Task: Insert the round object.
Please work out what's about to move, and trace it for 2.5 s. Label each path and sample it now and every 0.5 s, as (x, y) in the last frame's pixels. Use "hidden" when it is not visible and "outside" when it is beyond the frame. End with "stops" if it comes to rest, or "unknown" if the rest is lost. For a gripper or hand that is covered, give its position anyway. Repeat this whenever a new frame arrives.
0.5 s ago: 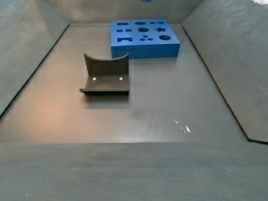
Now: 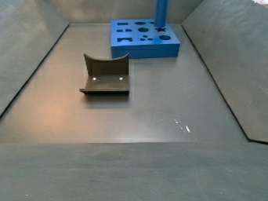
blue round peg: (161, 13) (155, 15) (151, 15) (146, 16) (143, 16) (141, 16)

